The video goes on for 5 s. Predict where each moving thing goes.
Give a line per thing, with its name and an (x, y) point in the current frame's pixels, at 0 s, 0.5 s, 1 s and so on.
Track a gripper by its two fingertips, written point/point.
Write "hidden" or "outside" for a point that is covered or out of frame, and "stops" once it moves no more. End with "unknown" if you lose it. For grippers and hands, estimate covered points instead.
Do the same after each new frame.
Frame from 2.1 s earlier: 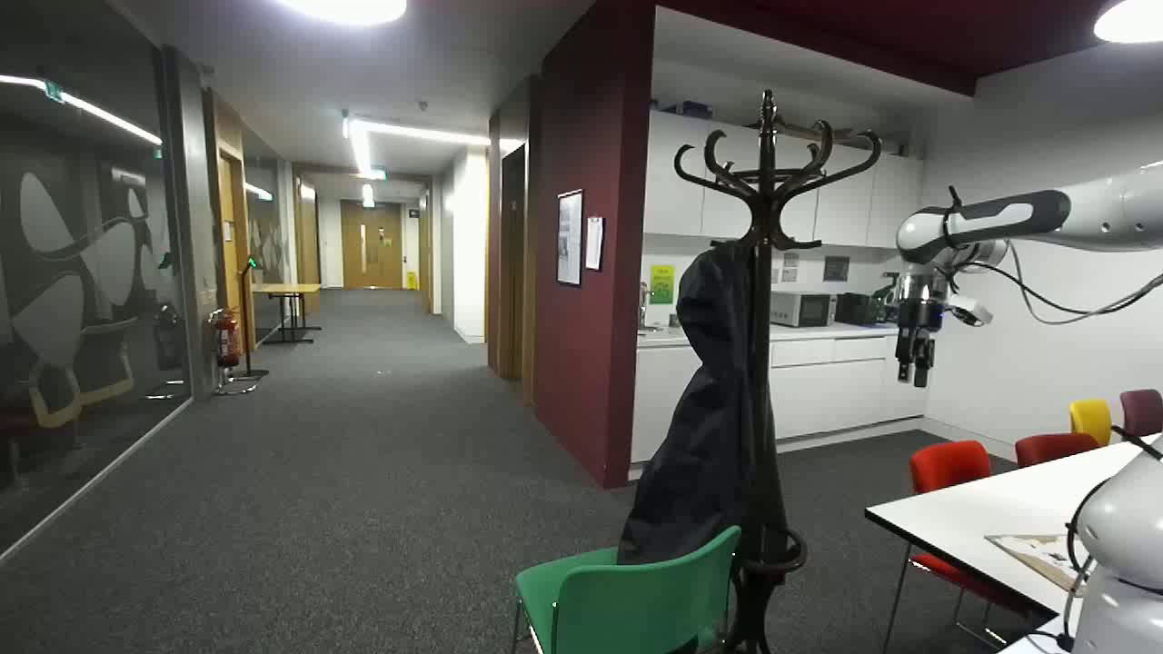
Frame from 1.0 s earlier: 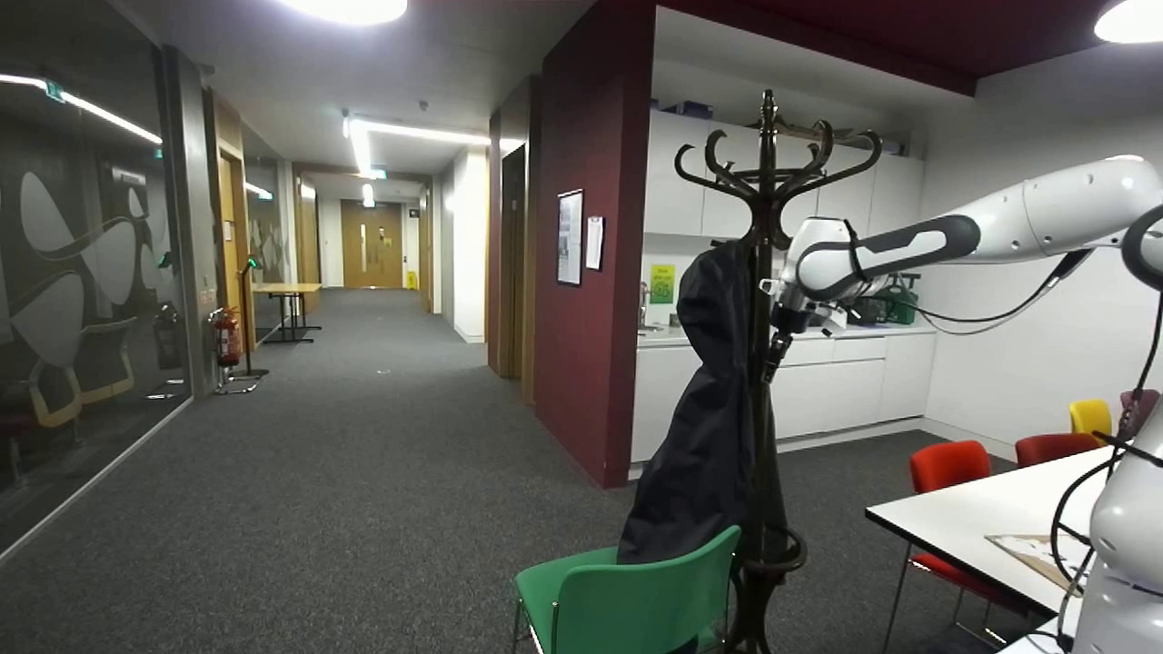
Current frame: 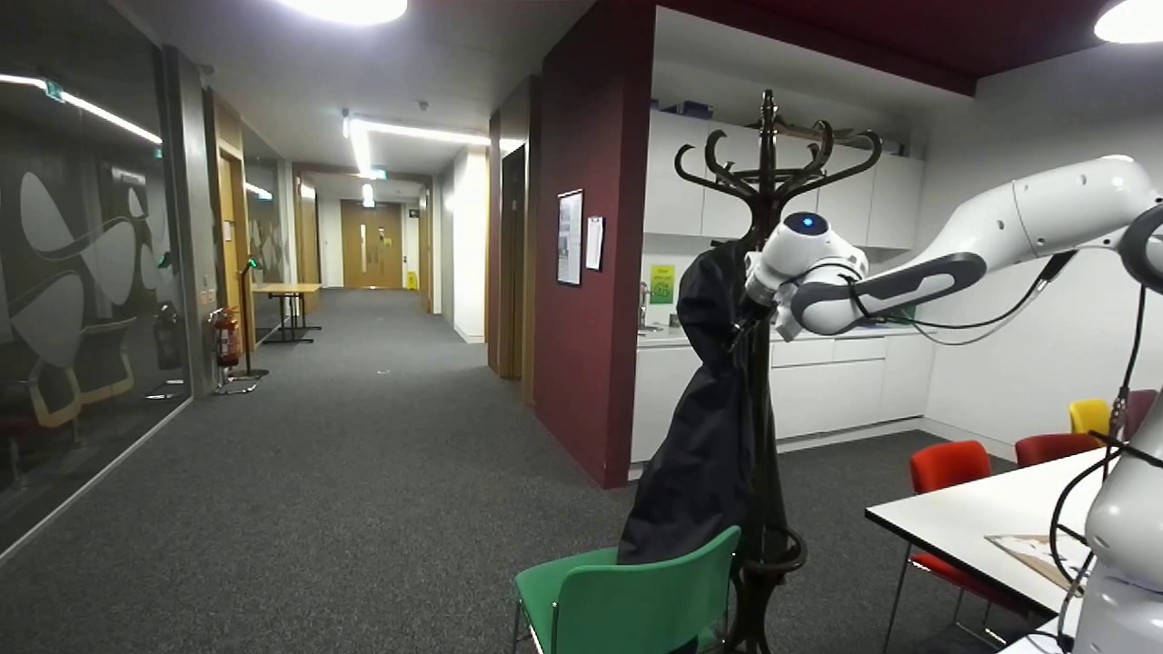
gripper: (747, 328)/(726, 348) (761, 316)/(737, 338) (767, 314)/(740, 334) (772, 302)/(738, 317) (755, 303)/(720, 314) (735, 286)/(699, 294) (730, 277)/(695, 286) (732, 282)/(697, 291) (729, 287)/(696, 296) (718, 288)/(704, 292) (709, 280)/(709, 281)

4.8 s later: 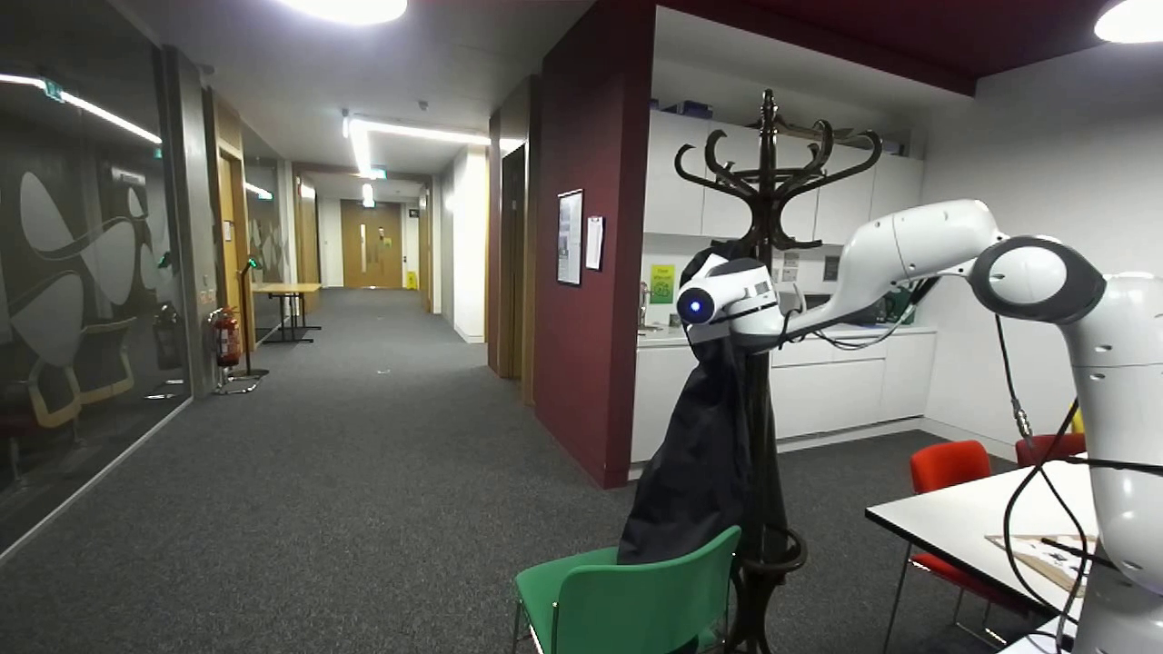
black jacket: (692, 429) (686, 427) (680, 423) (670, 424) (664, 426) (658, 427) (659, 429) (662, 436) (662, 438) (666, 435) (674, 433)
gripper: (711, 285)/(710, 286) (703, 271)/(703, 272) (684, 257)/(683, 257) (667, 254)/(666, 254) (652, 261)/(651, 261) (640, 262)/(639, 262) (647, 262)/(646, 262) (655, 269)/(654, 269) (656, 275)/(655, 275) (675, 260)/(675, 260) (710, 239)/(709, 239)

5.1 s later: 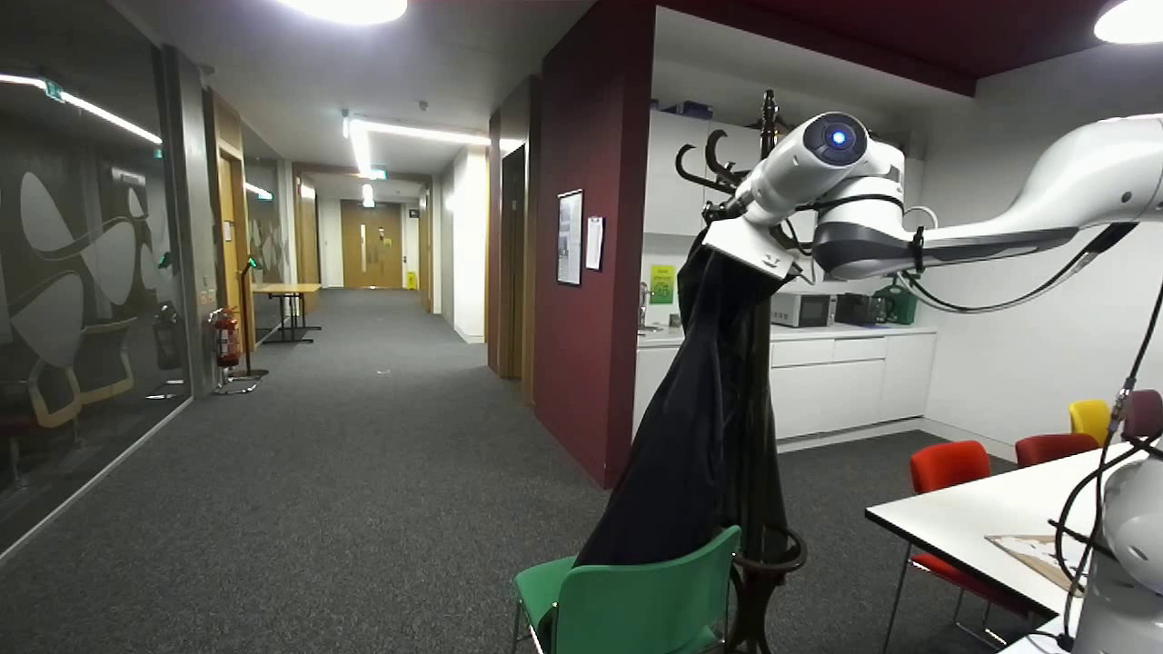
black jacket: (676, 432) (697, 462) (754, 519) (692, 569) (712, 570) stops
gripper: (715, 238)/(713, 237) (733, 231)/(714, 222) (750, 229)/(711, 209) (751, 228)/(711, 208) (737, 241)/(698, 222) (729, 265)/(692, 250) (747, 281)/(710, 285) (754, 280)/(726, 297) (765, 262)/(743, 286) (765, 263)/(743, 287) (770, 251)/(741, 276)

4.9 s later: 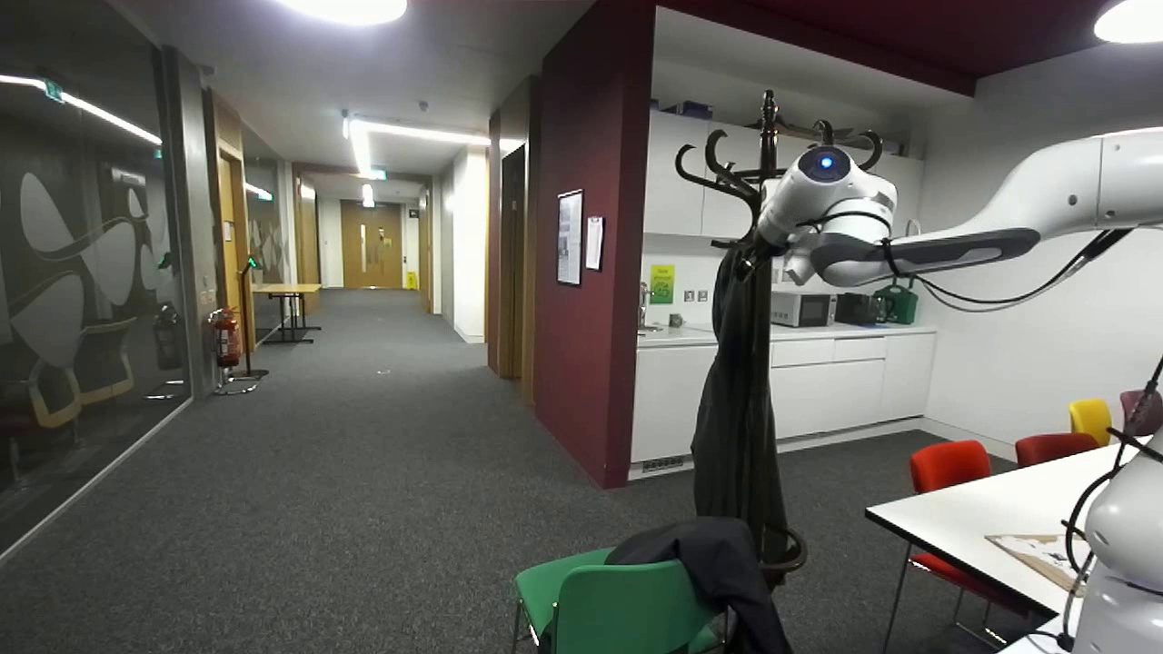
gripper: (766, 254)/(740, 278) (781, 250)/(749, 275) (807, 238)/(773, 263) (847, 227)/(811, 252) (855, 236)/(816, 252) (843, 244)/(804, 256) (848, 237)/(808, 248) (845, 237)/(806, 246) (830, 235)/(792, 243) (822, 231)/(784, 239) (813, 237)/(777, 245)

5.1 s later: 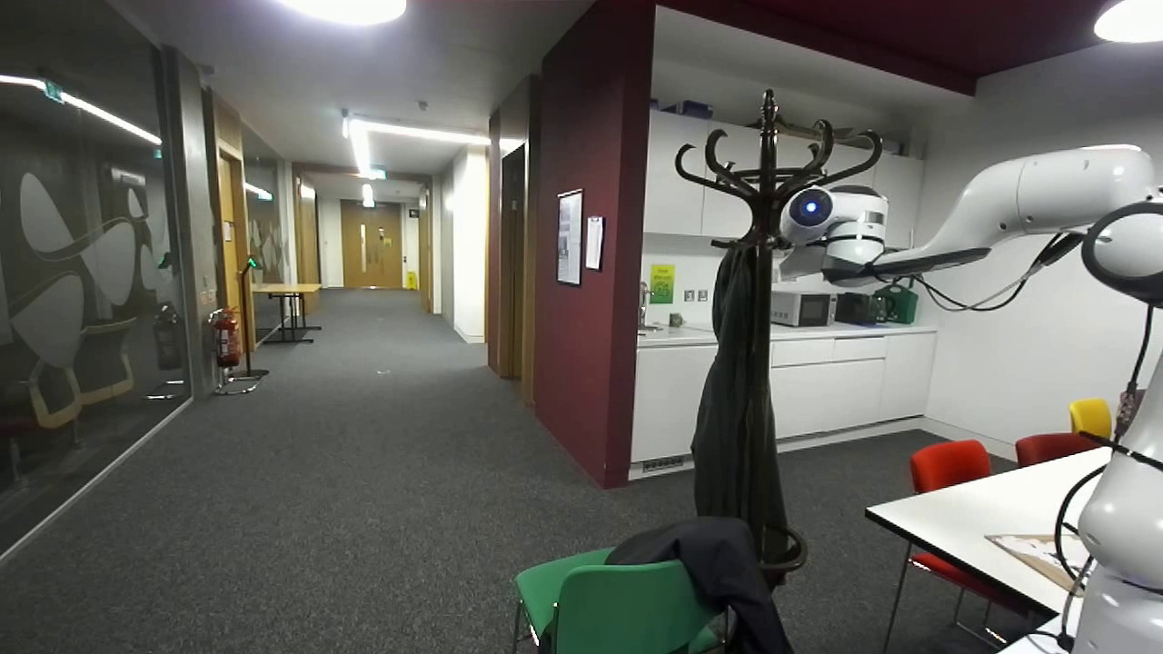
gripper: (812, 238)/(776, 246) (814, 231)/(778, 239) (817, 229)/(780, 238) (817, 229)/(780, 238) (817, 232)/(780, 241) (818, 235)/(782, 244) (824, 234)/(787, 243) (833, 235)/(796, 243) (853, 234)/(814, 242) (870, 234)/(830, 241) (855, 229)/(815, 235)

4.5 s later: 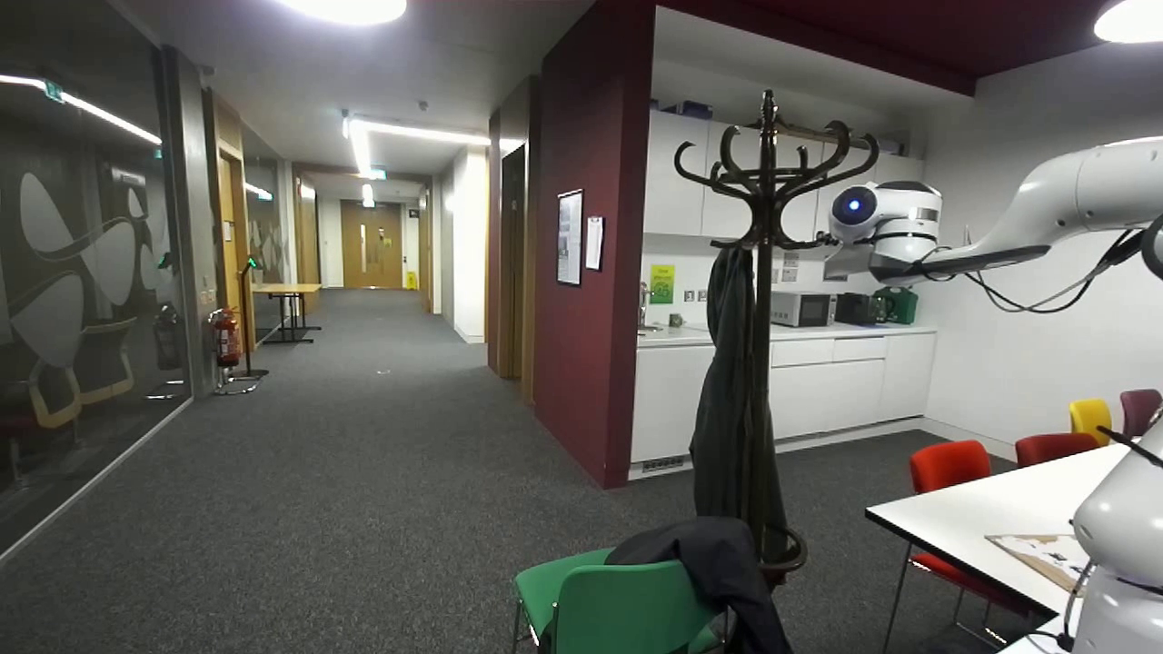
gripper: (870, 235)/(830, 241) (857, 229)/(817, 235) (843, 235)/(803, 242) (835, 242)/(797, 250) (829, 238)/(791, 246) (824, 237)/(787, 245) (828, 237)/(791, 244) (835, 237)/(798, 245) (847, 240)/(810, 247) (866, 243)/(828, 251) (865, 236)/(827, 243)

